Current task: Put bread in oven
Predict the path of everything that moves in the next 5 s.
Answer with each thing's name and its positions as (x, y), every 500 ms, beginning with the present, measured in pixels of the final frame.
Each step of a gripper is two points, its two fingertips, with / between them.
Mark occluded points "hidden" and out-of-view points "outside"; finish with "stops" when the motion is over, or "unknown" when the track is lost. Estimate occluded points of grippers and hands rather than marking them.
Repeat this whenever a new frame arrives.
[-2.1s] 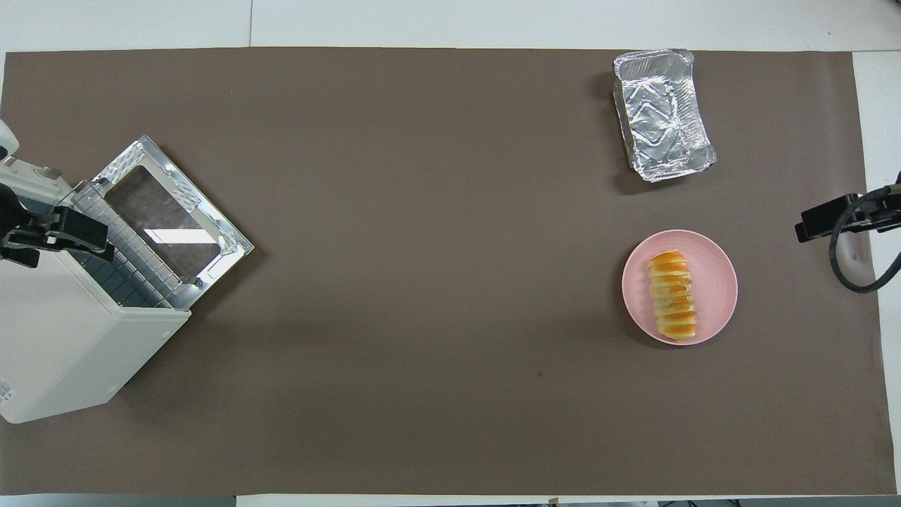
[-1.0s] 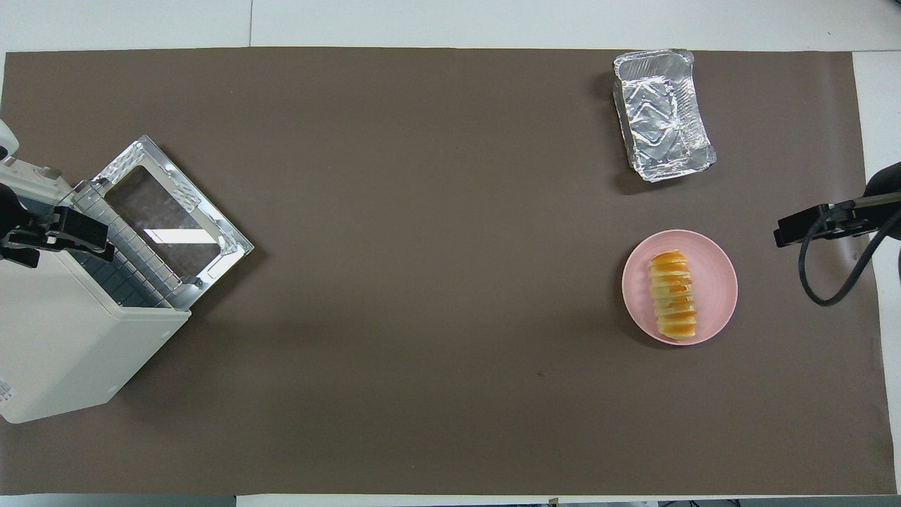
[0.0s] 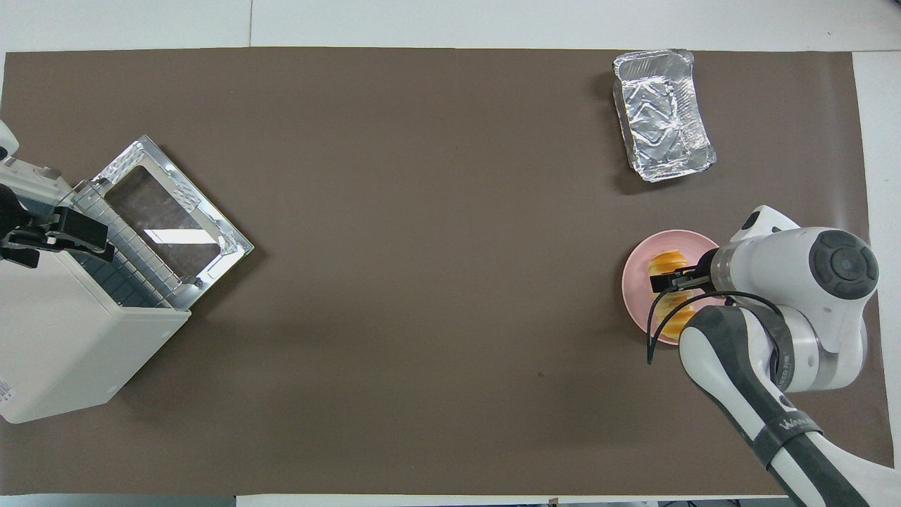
golden ridged bread: (673, 294) (673, 294) (673, 294) (670, 293) (694, 251) (698, 187) (683, 142) (670, 129) (667, 124) stops
robot's right gripper: (708, 272)/(659, 282) (686, 274)/(638, 284) (681, 275)/(644, 282) (669, 276)/(657, 279) (696, 243)/(688, 245) (701, 162)/(692, 164) (676, 124)/(668, 126) (669, 110)/(661, 112) (665, 106)/(658, 107) (675, 102)/(649, 108) (704, 98)/(657, 112)

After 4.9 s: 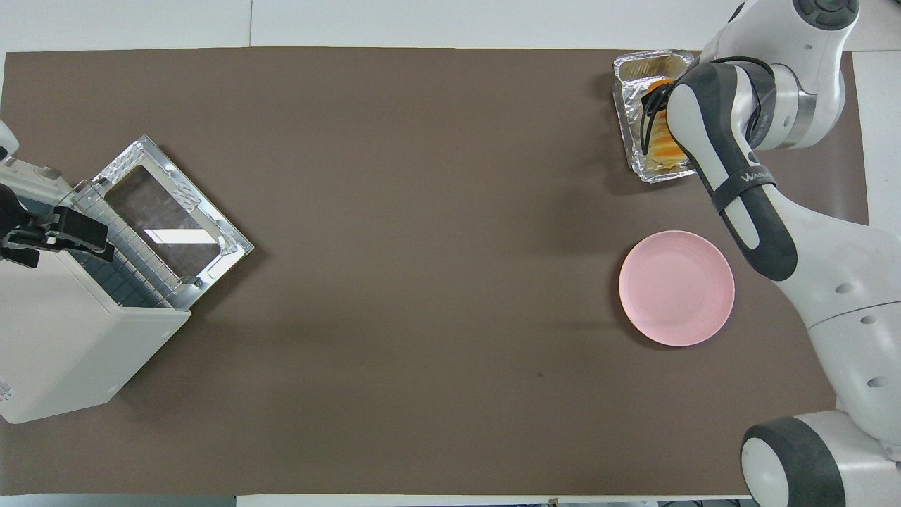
golden ridged bread: (663, 123) (663, 123) (663, 123) (668, 121) (669, 124) (671, 140) (571, 163) (451, 204) (436, 234) (433, 251) (436, 256)
aluminium foil tray: (663, 115) (663, 115) (663, 115) (665, 114) (663, 118) (660, 140) (557, 154) (435, 195) (421, 226) (420, 245) (425, 252)
robot's right gripper: (697, 99)/(650, 112) (730, 93)/(683, 111) (722, 92)/(682, 108) (707, 103)/(682, 114) (692, 111)/(692, 111) (691, 123)/(691, 124) (597, 141)/(597, 141) (481, 190)/(480, 190) (452, 230)/(451, 230) (461, 245)/(457, 245) (495, 244)/(453, 240)

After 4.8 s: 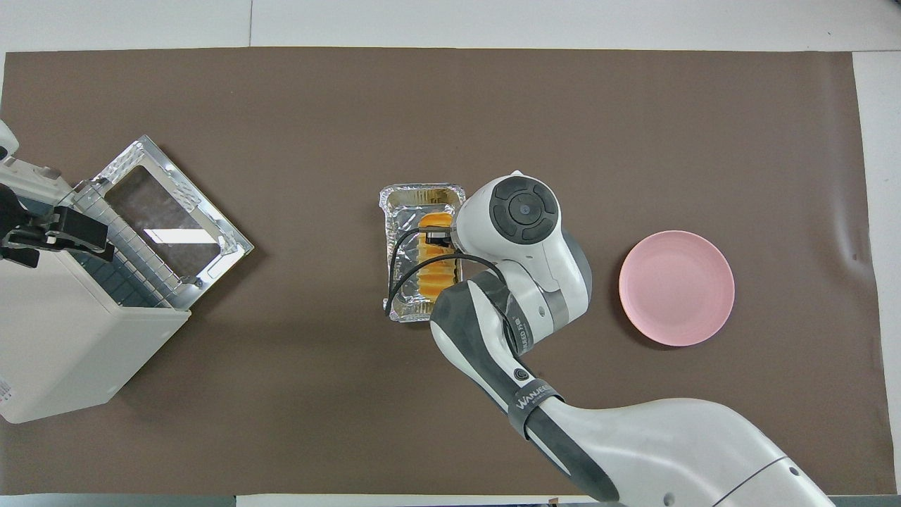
golden ridged bread: (436, 256) (436, 256) (436, 256) (436, 256) (436, 256) (436, 256) (436, 256) (437, 257) (418, 251) (318, 210) (186, 214)
aluminium foil tray: (425, 252) (424, 252) (424, 252) (424, 252) (424, 252) (424, 252) (424, 252) (425, 253) (405, 248) (301, 213) (164, 221)
robot's left gripper: (104, 253)/(32, 259) (107, 245)/(32, 248) (176, 197)/(105, 215) (381, 181)/(326, 199) (472, 217)/(422, 230) (461, 229)/(436, 234) (475, 240)/(449, 244) (467, 254)/(454, 256) (431, 246)/(430, 246) (274, 172)/(274, 173) (162, 193)/(161, 193)
robot's right gripper: (474, 245)/(448, 243) (571, 209)/(515, 201) (697, 185)/(636, 189) (783, 208)/(716, 219) (849, 232)/(774, 241) (858, 237)/(783, 244) stops

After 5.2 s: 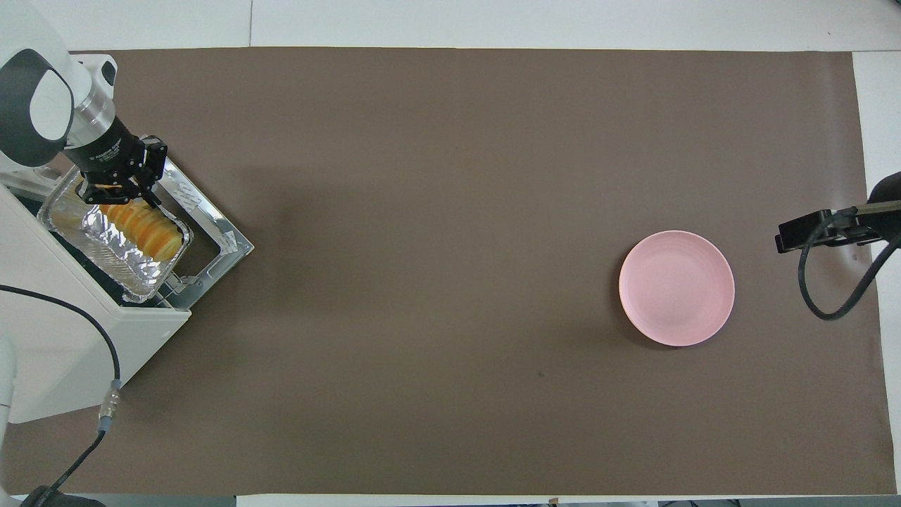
golden ridged bread: (139, 225) (106, 250) (100, 264) stops
aluminium foil tray: (115, 232) (92, 250) (83, 262) stops
robot's left gripper: (146, 204)/(145, 204) (117, 227)/(116, 228) (113, 247)/(112, 247) (125, 217)/(91, 236) (99, 187)/(33, 218) (16, 251)/outside (26, 291)/outside (24, 277)/outside (73, 265)/outside (102, 264)/(27, 259) (103, 259)/(28, 254)

